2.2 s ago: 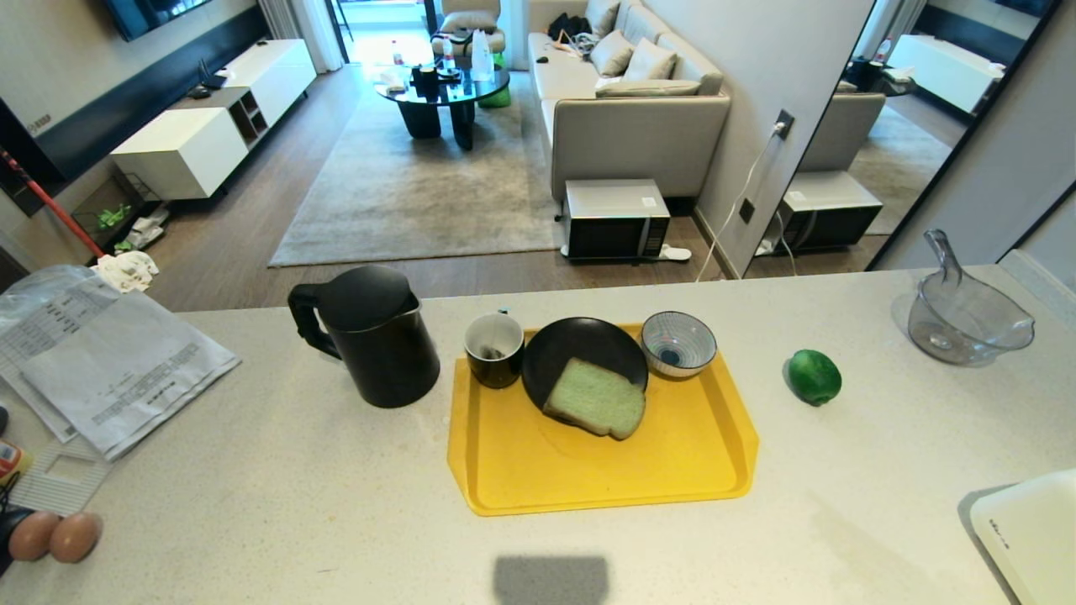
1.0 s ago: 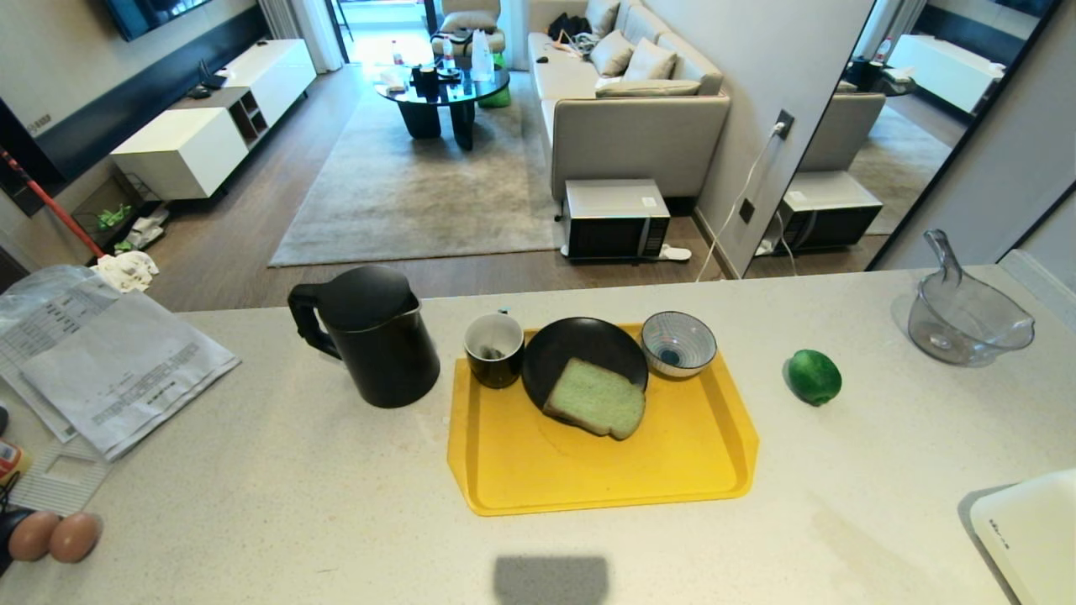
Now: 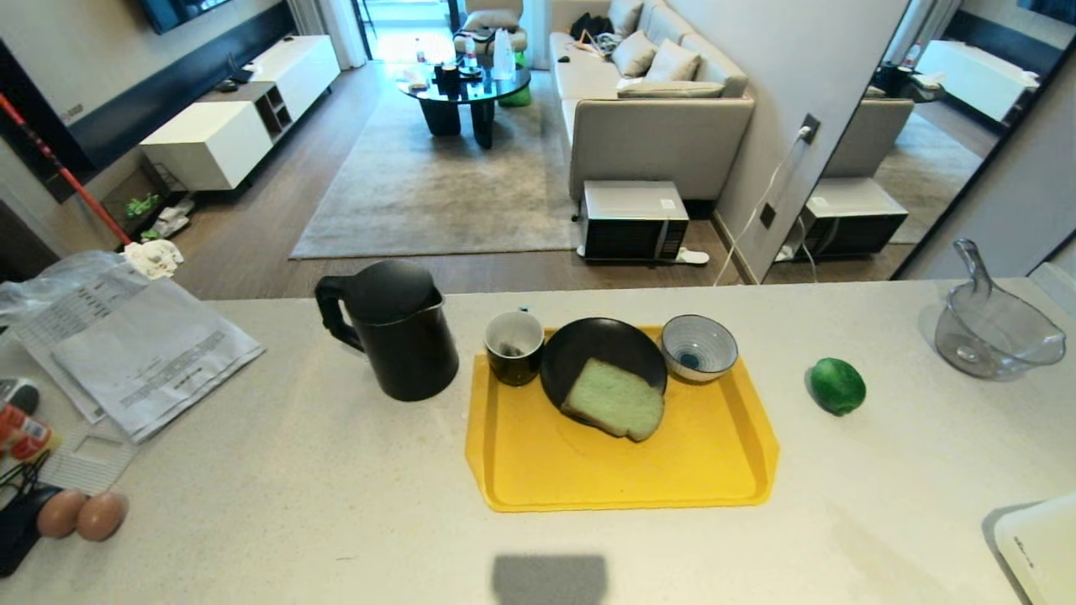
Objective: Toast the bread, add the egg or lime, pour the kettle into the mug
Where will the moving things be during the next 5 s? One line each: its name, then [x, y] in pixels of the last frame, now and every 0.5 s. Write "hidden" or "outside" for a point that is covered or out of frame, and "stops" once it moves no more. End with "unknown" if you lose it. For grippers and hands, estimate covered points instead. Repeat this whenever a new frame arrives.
slice of green bread: [615, 400] [636, 403] [657, 406] stops
robot's right gripper: outside outside outside outside outside [1037, 500] [928, 491] [793, 478] [734, 473] [694, 447] [693, 440]

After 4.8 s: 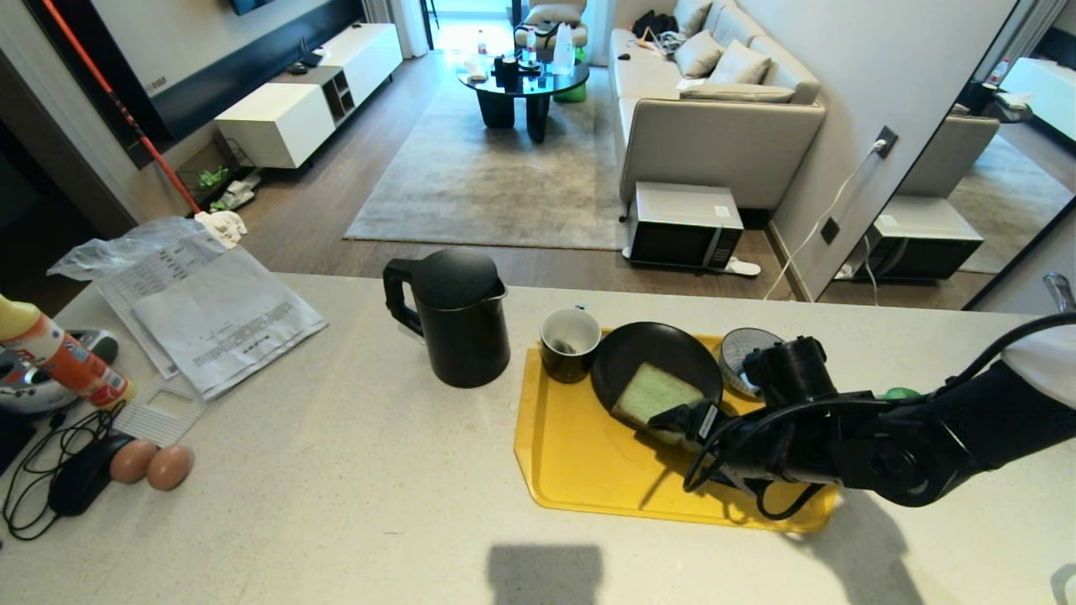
slice of green bread: [666, 407] [666, 407] [666, 407] [666, 407] [665, 406] [664, 404] [662, 400] [672, 395] [694, 392] [798, 376] [904, 355]
robot's right gripper: [689, 444] [693, 434] [689, 427] [692, 423] [693, 418] [695, 417] [703, 418] [717, 406] [747, 387] [826, 371] [1011, 376]

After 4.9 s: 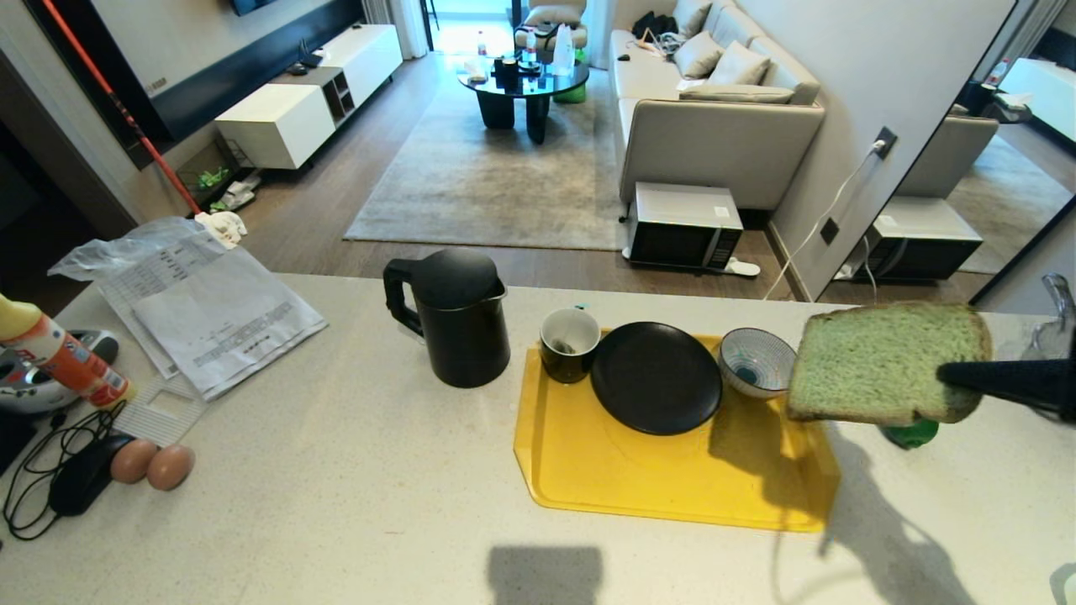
slice of green bread: [888, 363] [989, 310] [1007, 281] [1014, 263] [1013, 261] [1013, 263] [1014, 267] [1018, 272] [1031, 277] [1043, 284] [1056, 307]
robot's right gripper: [983, 377] outside outside stops

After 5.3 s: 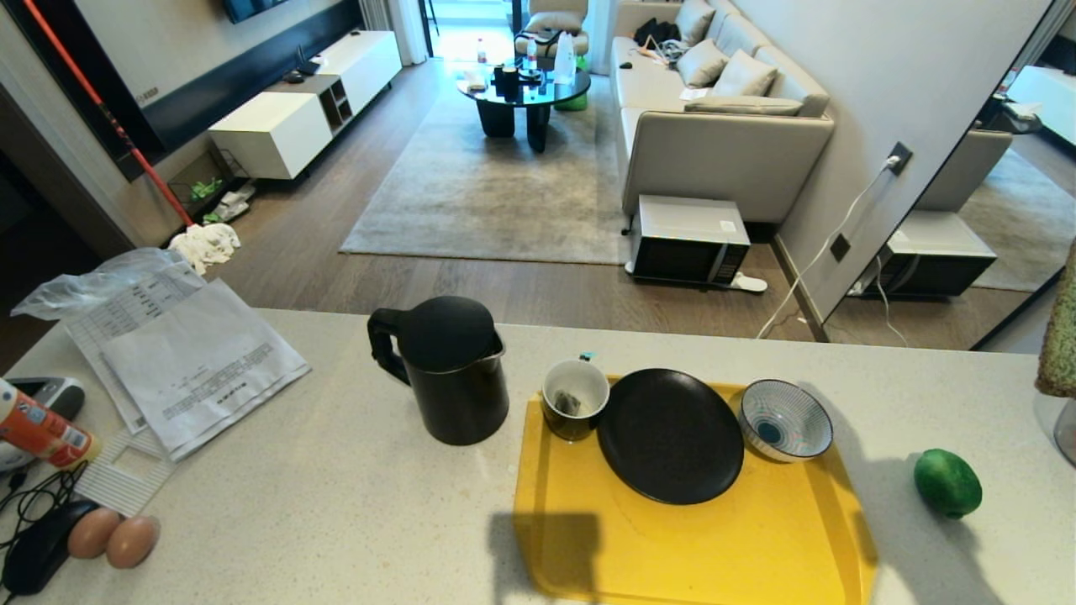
slice of green bread: [1063, 319] [1070, 364] [1072, 378] [1073, 389] [1069, 364] [1061, 321] [1061, 327] [1058, 330] [1054, 333] [1059, 350] [1063, 361]

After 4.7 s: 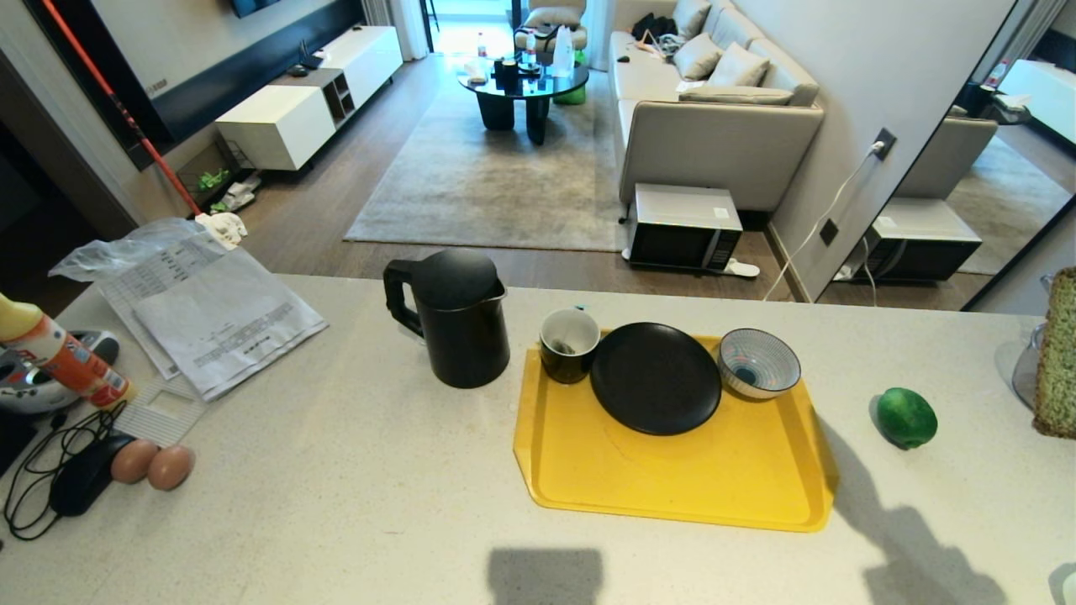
slice of green bread: [1061, 356] [1064, 363] [1067, 369] [1066, 367] [1067, 366] [1063, 347] [1033, 313] [967, 268] [907, 266] [909, 255] [920, 245]
robot's right gripper: outside outside outside outside outside outside outside outside [995, 261] [1005, 252] [1019, 244]

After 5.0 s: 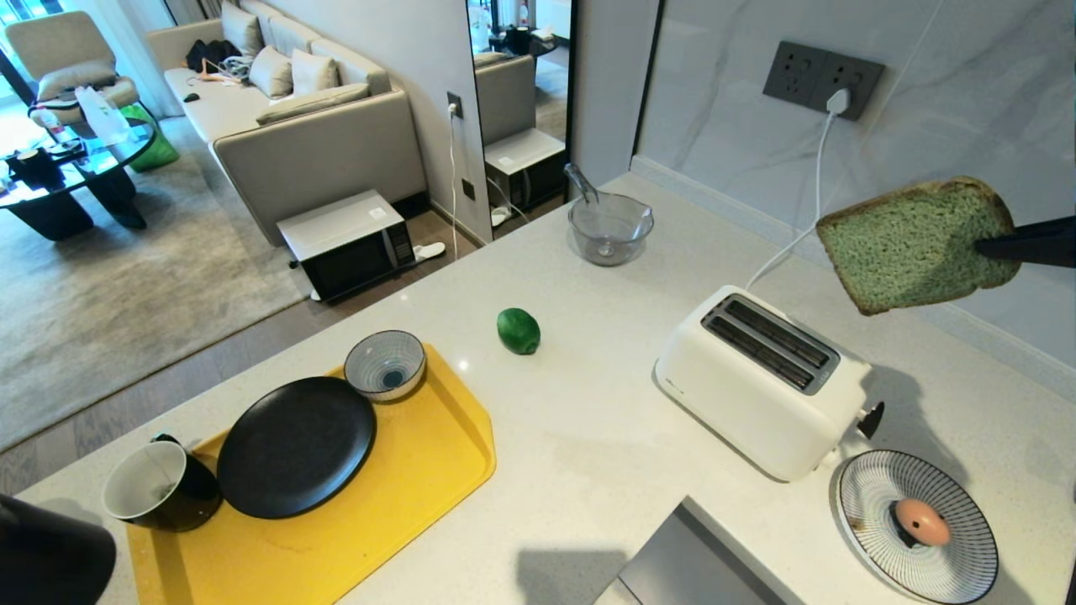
slice of green bread: [920, 245] [922, 247] [928, 252] [909, 268] [890, 285] [872, 298] [860, 303] [848, 307] [834, 309] [819, 308] [804, 308]
robot's right gripper: [1019, 244] [1024, 246] [1034, 252] [1034, 275] [993, 292] [955, 295] [929, 295] [928, 303] [916, 308] stops

